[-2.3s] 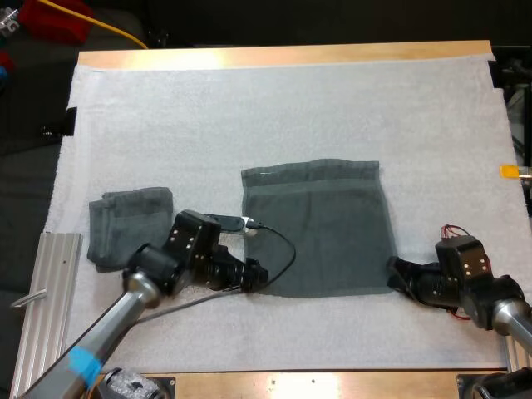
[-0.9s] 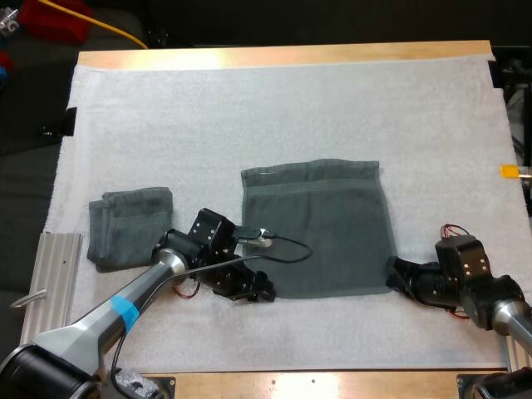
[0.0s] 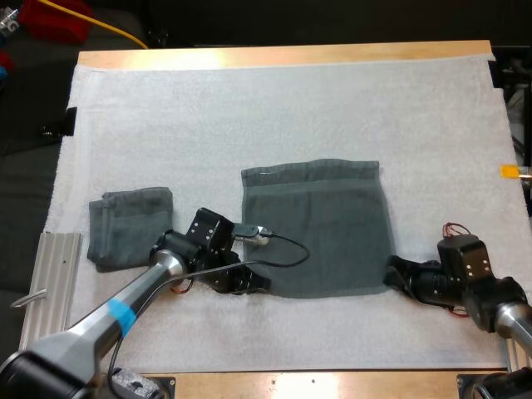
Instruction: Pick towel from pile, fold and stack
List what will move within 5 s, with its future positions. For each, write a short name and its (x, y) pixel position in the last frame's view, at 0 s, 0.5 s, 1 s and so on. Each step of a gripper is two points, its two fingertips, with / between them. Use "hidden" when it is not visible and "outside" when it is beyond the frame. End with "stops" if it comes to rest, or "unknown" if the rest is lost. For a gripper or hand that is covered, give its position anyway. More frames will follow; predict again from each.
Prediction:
dark grey towel: (317, 229) (319, 247) (321, 257) (320, 250) (318, 236) (319, 231) (321, 227) stops
robot's left gripper: (259, 282)/(259, 282) (261, 297)/(262, 297) (265, 317)/(266, 317) (258, 265)/(258, 265) (265, 249)/(265, 249) (264, 232)/(264, 231) (261, 216)/(261, 216) (253, 212)/(270, 205) (259, 217)/(281, 208) (243, 225)/(269, 224) (235, 230)/(262, 235)
robot's right gripper: (392, 278)/(393, 278) (396, 292)/(397, 292) (392, 310)/(393, 310) (381, 269)/(382, 270) (376, 239)/(377, 240) (382, 224)/(383, 225) (393, 214)/(394, 215) (391, 205)/(392, 206) (381, 182)/(402, 193) (375, 197)/(399, 206) (381, 217)/(411, 220)

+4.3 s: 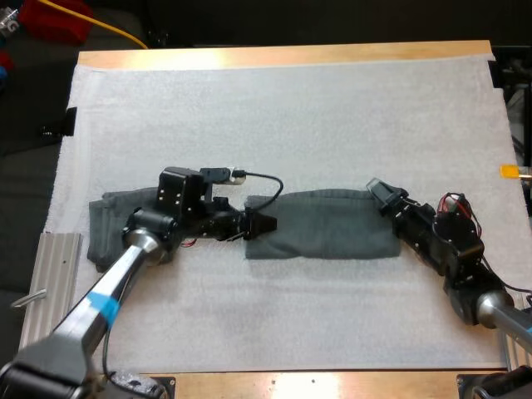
dark grey towel: (321, 225) (321, 225) (321, 225) (321, 225) (321, 225) (321, 225) (321, 225) (321, 225) (321, 225) (318, 227) (343, 224)
robot's left gripper: (254, 221)/(277, 217) (237, 227)/(263, 229) (230, 239)/(257, 247) (219, 257)/(247, 267) (219, 257)/(246, 268) (218, 260)/(246, 271) stops
robot's right gripper: (374, 189)/(396, 199) (379, 207)/(406, 213) (387, 226)/(422, 224) (405, 245)/(445, 235) (429, 237)/(469, 228) (417, 220)/(450, 213) (398, 223)/(424, 220) (391, 225)/(415, 226) (373, 225)/(397, 228) (359, 234)/(375, 236) (403, 227)/(405, 227)

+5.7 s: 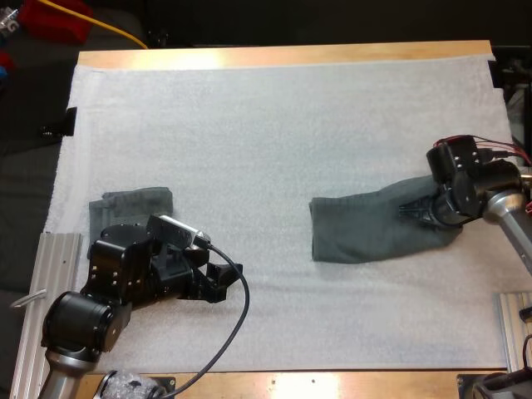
dark grey towel: (385, 222) (360, 227) (353, 227) (349, 226) stops
robot's left gripper: (211, 258)/(241, 264) (211, 258)/(241, 264) (211, 258)/(241, 264) (211, 258)/(241, 264) (211, 258)/(241, 264) (211, 257)/(241, 264) (211, 257)/(241, 264) (211, 257)/(241, 264) (219, 243)/(249, 248) (249, 238)/(275, 232) (278, 239)/(301, 224)
robot's right gripper: (438, 215)/(440, 214) (383, 225)/(384, 225) (353, 231)/(354, 231) (317, 224)/(344, 222) (303, 234)/(330, 230) (326, 235)/(355, 225) (341, 232)/(372, 218) (368, 243)/(399, 224) (375, 240)/(408, 222) stops

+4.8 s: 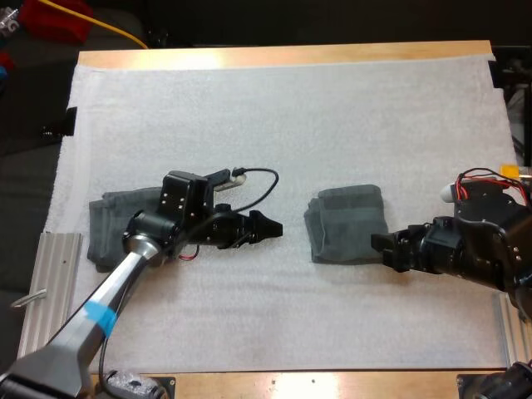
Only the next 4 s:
dark grey towel: (347, 225) (347, 225) (347, 225) (350, 225) (352, 225) (347, 224) (332, 220) (269, 218) (175, 216)
robot's left gripper: (263, 234)/(286, 222) (293, 241)/(314, 223) (311, 228)/(333, 210) (311, 240)/(337, 224) (335, 247)/(362, 231) (351, 244)/(358, 239) (338, 239)/(339, 239) (251, 225)/(252, 225) (177, 218)/(179, 218)
robot's right gripper: (375, 240)/(408, 222) (375, 240)/(408, 222) (375, 240)/(408, 222) (375, 240)/(408, 222) (375, 240)/(408, 222) (375, 240)/(408, 222) (374, 239)/(408, 220) (368, 223)/(401, 205) (367, 224)/(400, 205)

